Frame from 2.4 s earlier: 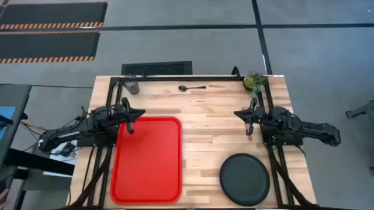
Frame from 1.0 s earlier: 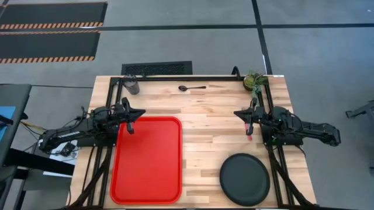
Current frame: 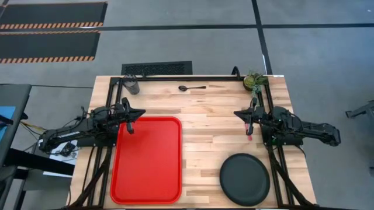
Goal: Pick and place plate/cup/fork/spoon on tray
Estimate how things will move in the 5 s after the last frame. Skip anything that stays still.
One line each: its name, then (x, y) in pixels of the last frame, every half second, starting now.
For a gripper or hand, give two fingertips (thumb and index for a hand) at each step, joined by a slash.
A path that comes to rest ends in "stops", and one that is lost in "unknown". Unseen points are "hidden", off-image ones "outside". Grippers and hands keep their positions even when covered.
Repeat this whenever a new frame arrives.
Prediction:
red tray: (147, 160) (147, 160) (147, 160) (147, 160) (147, 160) (147, 161) (151, 160) (169, 144) (177, 128) (177, 128) (172, 129)
robot's left gripper: (145, 111)/(145, 111) (146, 110)/(146, 110) (150, 118)/(150, 118) (157, 118)/(157, 122) (162, 114)/(161, 120) (157, 120)/(157, 123) (158, 118)/(158, 119) (160, 103)/(160, 103) (157, 93)/(158, 93) (152, 96)/(153, 97) (145, 100)/(145, 101)

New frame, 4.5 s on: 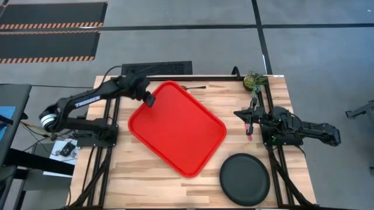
red tray: (177, 128) (172, 129) (174, 134) (177, 139) (179, 143) (179, 145) (178, 147) (178, 148) (180, 146) (183, 143) (184, 142)
robot's left gripper: (152, 96)/(153, 97) (145, 100)/(145, 101) (145, 105)/(146, 105) (148, 112)/(148, 112) (147, 119)/(148, 120) (144, 120)/(148, 123) (145, 125)/(147, 127) (145, 125)/(147, 126) (145, 126)/(146, 127) (146, 130)/(147, 131) (146, 130)/(147, 131)
robot's right gripper: (234, 113)/(234, 112) (234, 113)/(234, 112) (233, 114)/(233, 114) (230, 117)/(230, 117) (229, 118)/(229, 117) (228, 119)/(229, 119) (224, 132)/(224, 132) (217, 137)/(217, 137) (217, 128)/(217, 128) (218, 119)/(218, 118) (215, 112)/(216, 112)

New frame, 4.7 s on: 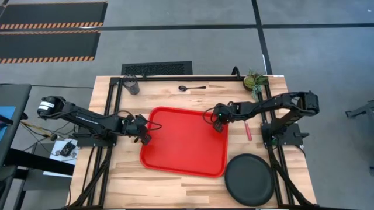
robot's left gripper: (146, 130)/(147, 131) (145, 131)/(147, 132) (145, 132)/(146, 133) (145, 126)/(147, 129) (152, 130)/(152, 131) (150, 130)/(150, 130) (149, 126)/(149, 126) (151, 122)/(151, 122) (164, 120)/(164, 120) stops
robot's right gripper: (217, 116)/(217, 116) (215, 111)/(215, 110) (220, 118)/(220, 117) (215, 125)/(215, 125) (216, 115)/(216, 115) (215, 119)/(215, 119) (215, 120)/(215, 120) (212, 117)/(213, 116) (220, 117)/(221, 116) (222, 120)/(222, 120) (240, 124)/(241, 123)

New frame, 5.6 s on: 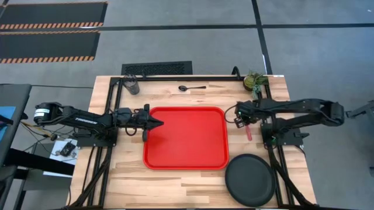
pink-handled fork: (247, 124) (247, 124) (241, 124) (227, 127) (219, 132) stops
robot's right gripper: (245, 121)/(249, 119) (244, 125)/(247, 123) (239, 124)/(240, 123) (224, 123)/(226, 123) (215, 130)/(217, 130) (216, 131)/(218, 131) (217, 130)/(219, 130) (217, 130)/(220, 130) (218, 130)/(221, 130) (218, 131)/(222, 130) (215, 131)/(222, 130)

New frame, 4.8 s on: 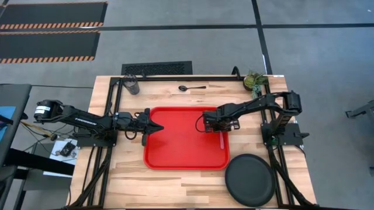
robot's left gripper: (164, 128)/(164, 128) (164, 128)/(164, 128) (163, 123)/(163, 123) (159, 108)/(159, 108) (161, 105)/(161, 105) (160, 108)/(160, 108) (162, 109)/(162, 109) (156, 116)/(156, 116) stops
robot's right gripper: (217, 131)/(223, 131) (215, 131)/(222, 130) (215, 128)/(221, 125) (191, 123)/(192, 123) (184, 129)/(184, 128) (184, 129)/(184, 129) (176, 127)/(176, 127) (182, 110)/(182, 110) (196, 92)/(197, 91) (191, 87)/(192, 82) (191, 88)/(192, 85)

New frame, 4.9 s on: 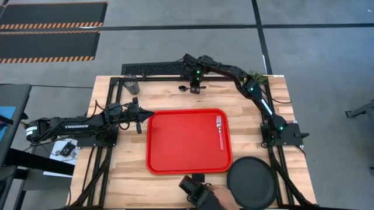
black spoon: (192, 88) (192, 88) (192, 88) (192, 88) (196, 87) (208, 91) (212, 92) (213, 92) stops
hand on the right: (206, 198)/(207, 187) (208, 198)/(210, 186) (210, 197)/(213, 186) (211, 197)/(215, 187) (213, 200)/(220, 191) outside outside outside outside outside outside
robot's right gripper: (191, 88)/(192, 85) (194, 88)/(194, 85) (198, 89)/(198, 86) (197, 90)/(197, 87) (202, 91)/(203, 90) (211, 95)/(211, 95) (214, 97)/(215, 97) (211, 88)/(214, 86) (211, 92)/(214, 90) stops

